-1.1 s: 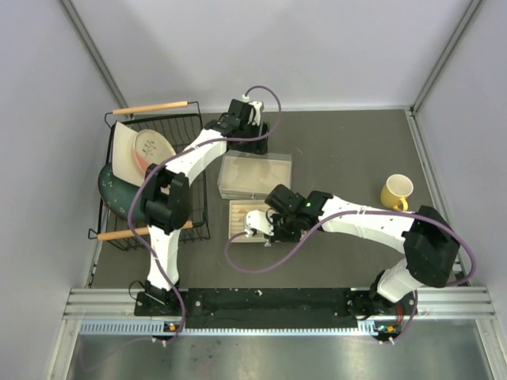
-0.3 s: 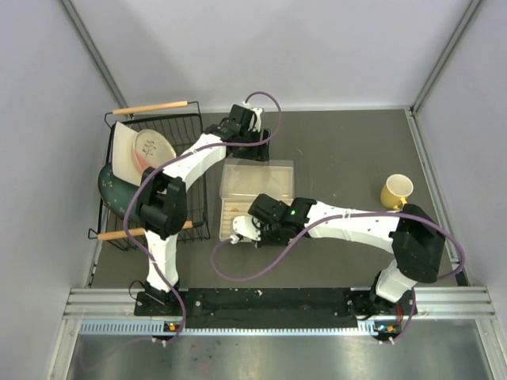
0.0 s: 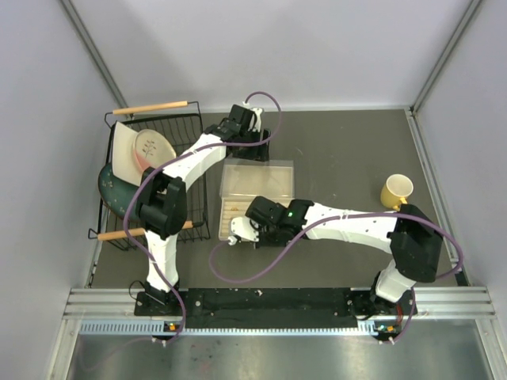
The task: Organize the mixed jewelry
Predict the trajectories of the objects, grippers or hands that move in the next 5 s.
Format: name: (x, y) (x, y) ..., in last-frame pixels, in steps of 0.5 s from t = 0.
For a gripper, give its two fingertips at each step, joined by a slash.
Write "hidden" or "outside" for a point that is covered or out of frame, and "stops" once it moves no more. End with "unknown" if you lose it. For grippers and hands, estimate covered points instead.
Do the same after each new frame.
beige jewelry drawer tray: (255, 219) (254, 219) (254, 219) (252, 218) (253, 217) (256, 216) (258, 215) (259, 212) (261, 206) (261, 197) (262, 191)
robot's right gripper: (272, 238)/(272, 238) (271, 238)/(271, 238) (271, 238)/(271, 238) (269, 236)/(269, 235) (269, 234)/(269, 234) (273, 236)/(273, 235) (275, 232)/(275, 232) (275, 230)/(275, 230) (278, 224)/(278, 223) (276, 215)/(276, 215) (276, 205)/(277, 199)

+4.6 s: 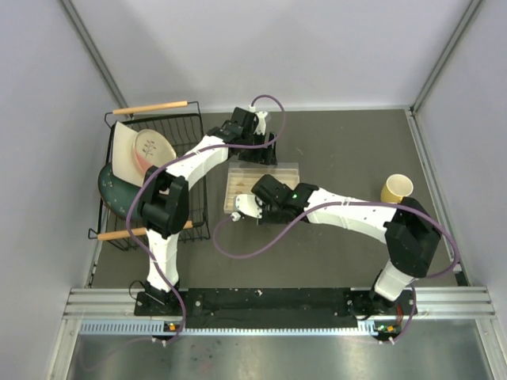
robot's left gripper: (259, 162)/(276, 165) (259, 161)/(276, 164) (260, 162)/(277, 165) (260, 162)/(278, 165) (260, 162)/(278, 165) (260, 162)/(278, 165) (256, 158)/(274, 164) (245, 142)/(267, 151) (224, 132)/(250, 142) (209, 130)/(238, 141) (200, 136)/(229, 144)
robot's right gripper: (276, 212)/(276, 212) (277, 207)/(277, 198) (280, 210)/(282, 202) (280, 222)/(281, 214) (280, 213)/(282, 207) (279, 211)/(281, 204) (285, 211)/(288, 199) (321, 185)/(336, 171) (353, 160)/(381, 154) (355, 160)/(383, 156) (369, 160)/(402, 155)

